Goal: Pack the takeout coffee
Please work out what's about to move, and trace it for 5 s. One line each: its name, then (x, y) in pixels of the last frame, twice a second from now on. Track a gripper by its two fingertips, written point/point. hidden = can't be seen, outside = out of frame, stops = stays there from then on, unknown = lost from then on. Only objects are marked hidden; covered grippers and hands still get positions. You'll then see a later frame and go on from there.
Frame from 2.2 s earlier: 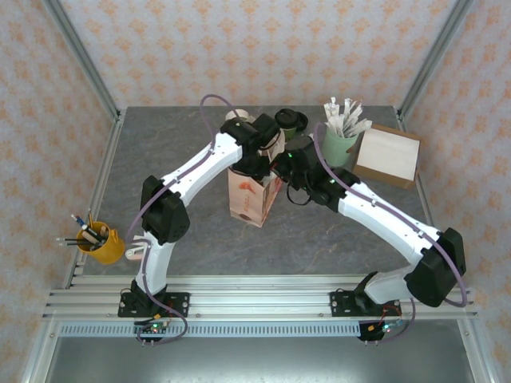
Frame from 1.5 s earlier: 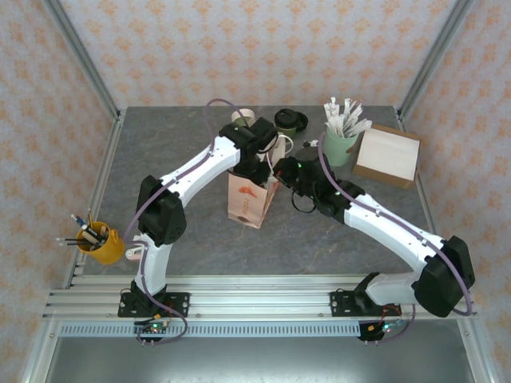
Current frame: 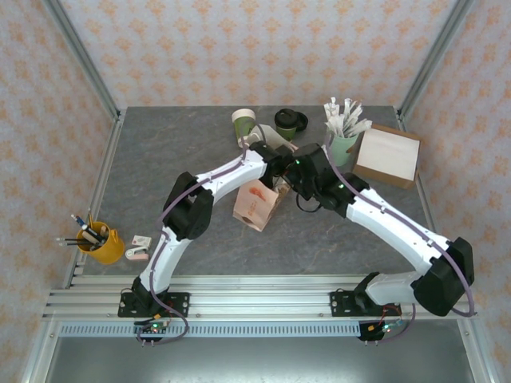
printed paper bag: (262, 183) (266, 188) (231, 186) (239, 172) stops
robot's left gripper: (261, 211)/(261, 211) (262, 176)/(272, 177) (234, 156)/(252, 152) (242, 134)/(259, 125) (248, 126)/(264, 117) (186, 109)/(212, 95) (162, 137)/(189, 120) (156, 150)/(182, 131) (157, 150)/(182, 130) (158, 150)/(183, 129) (166, 146)/(190, 127)
robot's right gripper: (288, 172)/(288, 172) (287, 160)/(288, 160) (269, 169)/(269, 169) (268, 152)/(268, 152) (265, 148)/(269, 150) (276, 114)/(305, 126) (273, 120)/(299, 127) (276, 121)/(301, 126) (274, 123)/(298, 127) (273, 123)/(297, 126) (274, 123)/(295, 124)

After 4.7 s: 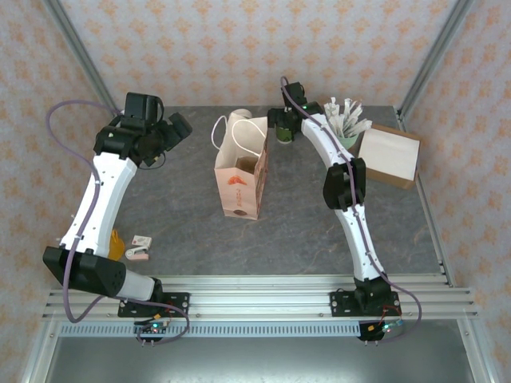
printed paper bag: (242, 169) (242, 169) (242, 169) (237, 169) (228, 169) (215, 171) (218, 170) (237, 169) (232, 170) stops
green coffee cup with black lid: (285, 126) (287, 132) (289, 138) (289, 156) (287, 182) (286, 188) stops
robot's left gripper: (159, 150)/(183, 129) (176, 134)/(201, 119) (196, 107)/(223, 105) (207, 117)/(227, 120) (206, 127)/(207, 127) (191, 138)/(192, 138) (209, 127)/(210, 127) (216, 129)/(216, 129) (210, 138)/(210, 137) (207, 139)/(207, 139) (205, 141)/(205, 141)
robot's right gripper: (272, 122)/(297, 124) (275, 122)/(295, 124) (278, 129)/(299, 131) (275, 164)/(297, 165) (277, 185)/(299, 185) (275, 183)/(297, 183) (275, 186)/(297, 185) stops

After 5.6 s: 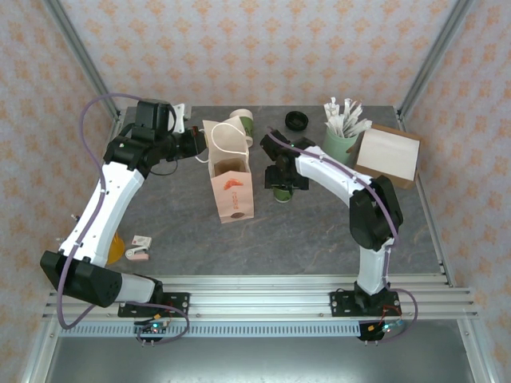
green coffee cup with black lid: (283, 185) (281, 154) (257, 142) (226, 146) (224, 157) (228, 165) (228, 169) (223, 170) (218, 171) (225, 169) (229, 169)
robot's left gripper: (204, 142)/(205, 142) (201, 143)/(201, 143) (198, 144)/(199, 143) (204, 141)/(204, 141) (205, 144)/(205, 144) (203, 144)/(204, 144) (205, 148)/(206, 148) (205, 148)/(205, 148) (204, 146)/(204, 146) (204, 146)/(205, 146) (207, 152)/(207, 152)
robot's right gripper: (274, 185)/(298, 186) (277, 171)/(301, 172) (250, 125)/(278, 129) (218, 146)/(244, 150) (215, 154)/(241, 158) (219, 165)/(245, 166) (218, 167)/(244, 166) (213, 169)/(239, 167) (207, 171)/(233, 166) (209, 172)/(235, 169) (219, 168)/(245, 168)

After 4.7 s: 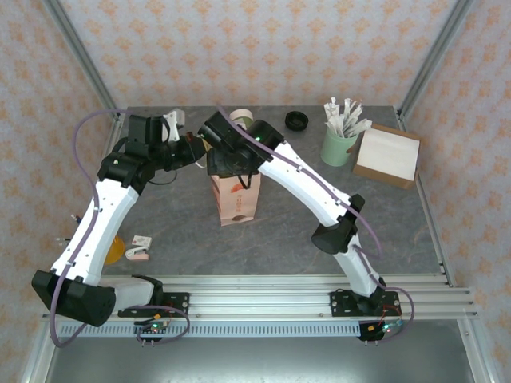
printed paper bag: (233, 176) (235, 175) (238, 176) (239, 179) (243, 181) (241, 184) (235, 192) (237, 201) (236, 203) (234, 204) (232, 205)
robot's left gripper: (206, 147)/(206, 147) (207, 159)/(207, 159) (204, 157)/(204, 157) (210, 168)/(211, 167) (212, 169)/(212, 169) (212, 166)/(213, 166) (192, 165)/(202, 164) (197, 132)/(211, 144) (226, 129)/(231, 148) (232, 156)/(234, 171) (244, 133)/(244, 135)
robot's right gripper: (217, 166)/(243, 165) (221, 163)/(246, 164) (224, 166)/(249, 167) (223, 165)/(248, 167) (229, 175)/(253, 174) (222, 176)/(246, 172) (219, 188)/(243, 179) (232, 201)/(248, 182) (234, 205)/(241, 182) (234, 209)/(240, 185) (228, 215)/(234, 191)

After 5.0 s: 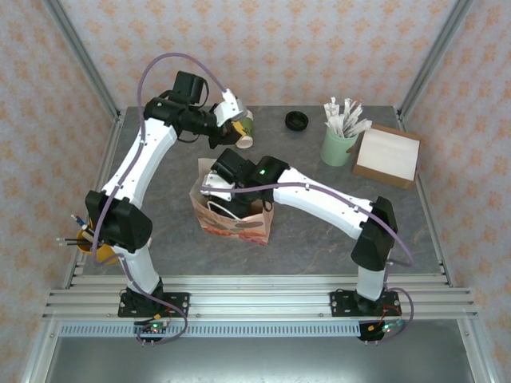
printed paper bag: (232, 205) (236, 204) (236, 203) (237, 199) (240, 193) (243, 189) (242, 190) (242, 188) (243, 183) stops
robot's left gripper: (244, 133)/(244, 135) (191, 116)/(209, 124) (197, 164)/(211, 170) (201, 169)/(201, 169) (206, 166)/(206, 166) (209, 153)/(209, 153) (208, 157)/(208, 157) (208, 151)/(208, 151) (212, 149)/(212, 149) (216, 143)/(216, 143) (218, 140)/(218, 140)
robot's right gripper: (228, 215)/(234, 191) (234, 208)/(243, 186) (234, 210)/(243, 188) (234, 209)/(243, 188) (237, 202)/(249, 183) (251, 198)/(263, 177) (258, 203)/(270, 184) (250, 202)/(264, 185) (248, 201)/(262, 185) (236, 195)/(253, 181) (229, 196)/(249, 187)

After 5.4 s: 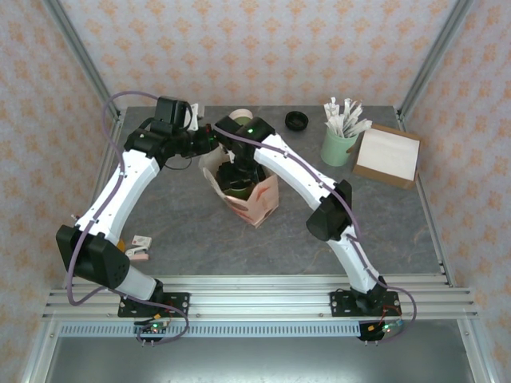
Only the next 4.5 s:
printed paper bag: (241, 183) (244, 182) (247, 181) (250, 181) (252, 182) (254, 183) (254, 182) (253, 183) stops
robot's left gripper: (218, 142)/(218, 142) (212, 147)/(212, 147) (210, 148)/(210, 148) (211, 146)/(211, 146) (225, 145)/(225, 145) (225, 145)/(225, 145) (223, 143)/(223, 143) (220, 143)/(220, 143) (217, 145)/(217, 145) (216, 146)/(216, 146)
robot's right gripper: (228, 189)/(250, 183) (233, 196)/(252, 186) (242, 194)/(259, 181) (250, 194)/(264, 177) (242, 183)/(258, 169) (243, 187)/(259, 174) (241, 186)/(257, 173) (237, 187)/(254, 176) (234, 189)/(252, 178) (233, 190)/(250, 179)

